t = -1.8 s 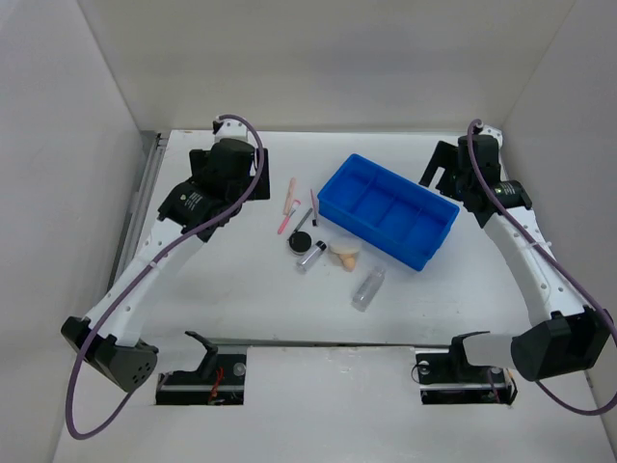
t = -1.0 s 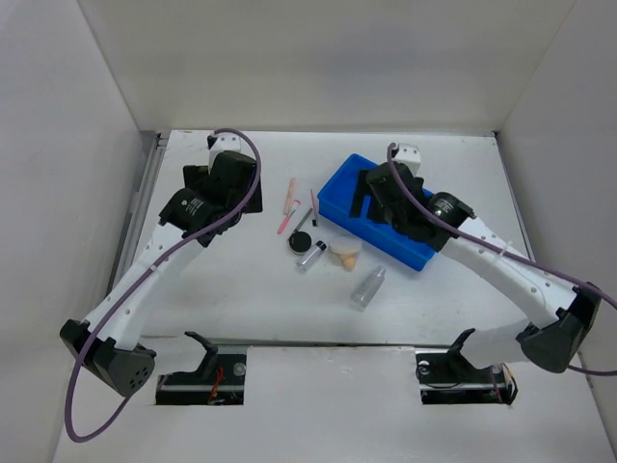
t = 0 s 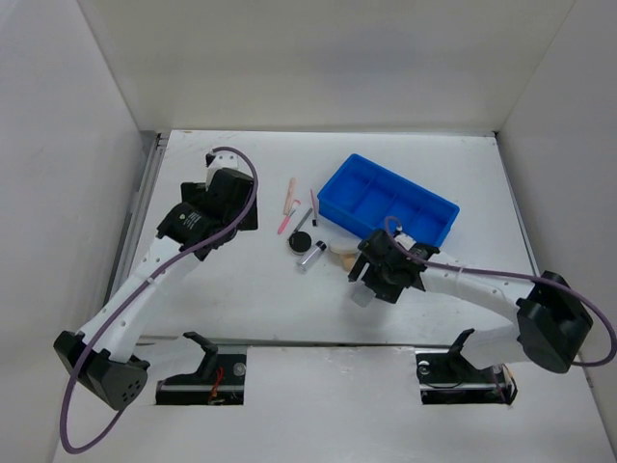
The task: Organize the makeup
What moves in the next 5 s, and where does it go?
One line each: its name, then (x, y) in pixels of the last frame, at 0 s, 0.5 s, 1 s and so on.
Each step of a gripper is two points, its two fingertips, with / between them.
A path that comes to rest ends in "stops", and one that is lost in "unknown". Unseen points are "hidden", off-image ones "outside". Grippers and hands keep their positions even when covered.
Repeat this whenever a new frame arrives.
large clear bottle: (368, 288) (368, 288) (370, 254) (406, 224) (433, 214) (432, 227) (430, 234) stops
robot's right gripper: (351, 280)/(375, 294) (357, 286)/(375, 295) (357, 268)/(370, 274) (412, 207)/(425, 216) (432, 214)/(445, 222) (426, 219)/(439, 226) (416, 205)/(435, 215) (330, 248)/(351, 254) (335, 244)/(352, 256) (340, 247)/(353, 256) (344, 246)/(346, 247)

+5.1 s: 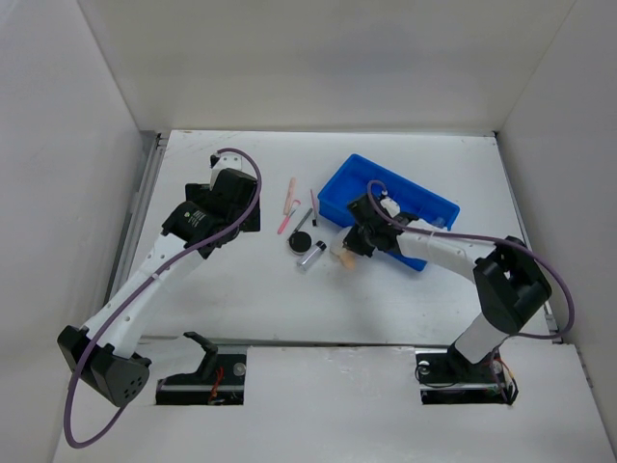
round cream powder puff: (342, 242) (375, 208) (408, 195) (404, 205) (400, 219) stops
beige makeup sponge: (347, 259) (347, 259) (347, 259) (347, 259) (347, 259) (347, 259) hidden hidden hidden hidden (390, 217)
robot's left gripper: (207, 217)/(246, 217) (205, 217)/(245, 216) (205, 217)/(245, 216) (206, 217)/(246, 217) (206, 217)/(246, 217) (206, 217)/(246, 217) (206, 217)/(246, 217) (206, 217)/(246, 217) (213, 219)/(252, 221) (242, 222)/(269, 228) (301, 249)/(321, 259)
robot's right gripper: (346, 245)/(346, 245) (341, 214)/(341, 214) (414, 199)/(414, 199) (405, 207)/(405, 207) (398, 201)/(412, 210) (328, 253)/(358, 252) (336, 263)/(354, 261) (364, 213)/(366, 213) (398, 204)/(407, 208) (397, 188)/(416, 197) (434, 175)/(455, 189)

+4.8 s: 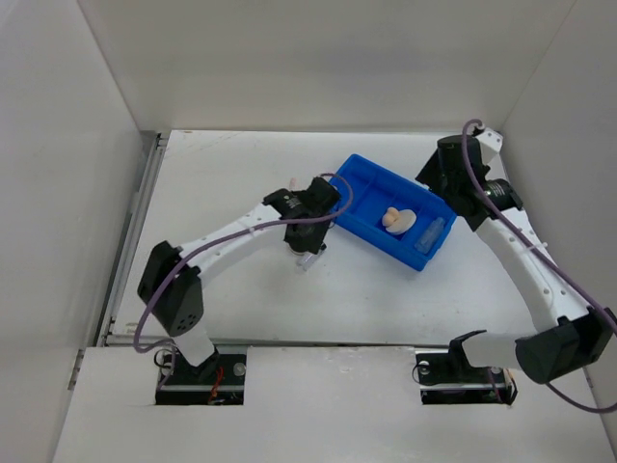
small clear bottle with black cap: (311, 257) (311, 257) (313, 257) (315, 251) (336, 225) (374, 204) (377, 201) (373, 205) stops
robot's left gripper: (292, 239)/(309, 247) (307, 248)/(327, 257) (307, 255)/(321, 261) (312, 257)/(321, 261) (344, 200)/(354, 204) (373, 206)/(381, 212) (378, 199)/(386, 204) (363, 188)/(387, 202) (300, 200)/(335, 203) (286, 230)/(316, 228) (291, 237)/(318, 235)
robot's right gripper: (426, 172)/(447, 185) (433, 182)/(455, 195) (433, 183)/(455, 195) (434, 183)/(456, 196) (442, 183)/(464, 196) (452, 181)/(473, 196) (456, 186)/(477, 202) (458, 189)/(478, 205) (453, 189)/(474, 205) (448, 191)/(469, 207) (446, 191)/(467, 206)

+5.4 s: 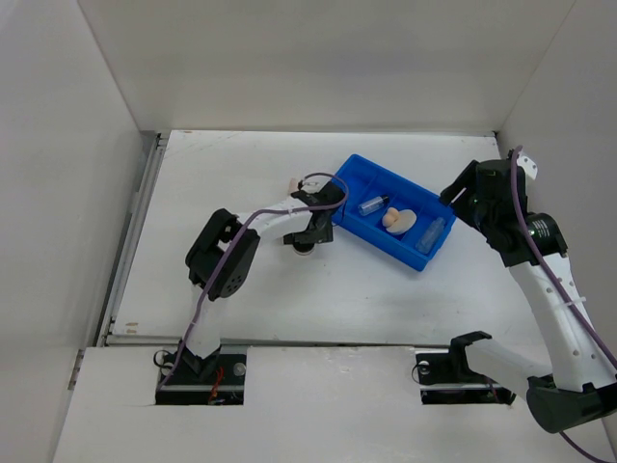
round jar with black lid: (304, 244) (306, 245) (317, 218) (348, 198) (359, 192) (351, 190) (345, 190) (340, 183) (337, 181) (338, 180) (346, 195)
robot's left gripper: (294, 242)/(318, 241) (298, 243)/(317, 242) (310, 214)/(331, 216) (353, 197)/(373, 202) (353, 187)/(374, 191) (343, 184)/(363, 189) (339, 184)/(358, 190) (334, 177)/(354, 182) (327, 178)/(346, 183) (335, 170)/(354, 173) (336, 178)/(366, 181)
robot's right gripper: (445, 191)/(466, 206) (444, 191)/(465, 207) (443, 190)/(464, 206) (444, 190)/(465, 205) (444, 191)/(466, 207) (447, 186)/(468, 201) (444, 184)/(466, 199) (447, 179)/(469, 194) (415, 181)/(431, 191) (401, 181)/(419, 192) (410, 187)/(427, 199)

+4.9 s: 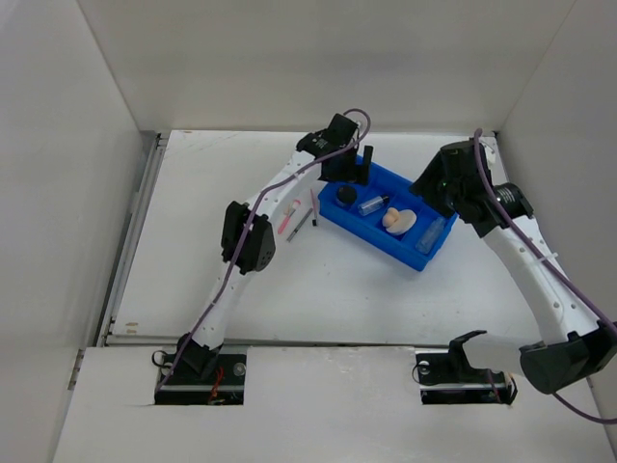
small clear bottle with black cap: (373, 205) (373, 205) (373, 205) (373, 205) (376, 205) (379, 205) (378, 205) (378, 205) (379, 204) (397, 165) (433, 208)
robot's left gripper: (337, 181)/(366, 184) (278, 132)/(315, 129) (239, 150)/(275, 143) (241, 152)/(277, 146) (241, 152)/(277, 146) (241, 152)/(277, 146) (241, 153)/(277, 146) (243, 154)/(278, 148) (244, 154)/(280, 148) stops
robot's right gripper: (412, 187)/(429, 199) (368, 182)/(382, 193) (360, 193)/(372, 205) (364, 194)/(374, 206) (367, 194)/(377, 206) (367, 188)/(383, 204) (372, 194)/(384, 207) (368, 201)/(379, 213) (372, 204)/(379, 212) (394, 160)/(403, 168) (429, 210)/(438, 217)

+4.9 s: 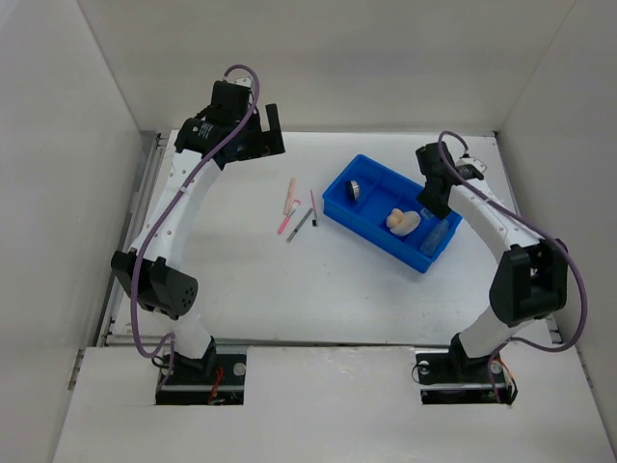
small clear bottle with black cap: (433, 206) (430, 225) stops
peach makeup stick: (289, 196) (289, 196) (289, 196) (289, 196) (289, 196) (286, 197) (288, 177) (361, 194) (378, 193) (376, 202) (369, 202)
robot's left gripper: (248, 154)/(282, 148) (250, 157)/(284, 151) (272, 178)/(295, 176) (277, 183)/(298, 181) (274, 189)/(294, 188) (288, 193)/(290, 193) (287, 171)/(289, 171) (366, 185)/(368, 186) (383, 184)/(385, 184) (373, 182)/(400, 191) (305, 182)/(317, 185)
robot's right gripper: (429, 205)/(438, 212) (429, 227)/(439, 234) (433, 207)/(448, 218) (457, 169)/(471, 183) (457, 175)/(471, 188) (457, 176)/(471, 189) (454, 183)/(469, 195) (458, 188)/(472, 201) (465, 197)/(479, 211) (465, 201)/(480, 214) (454, 200)/(468, 213)

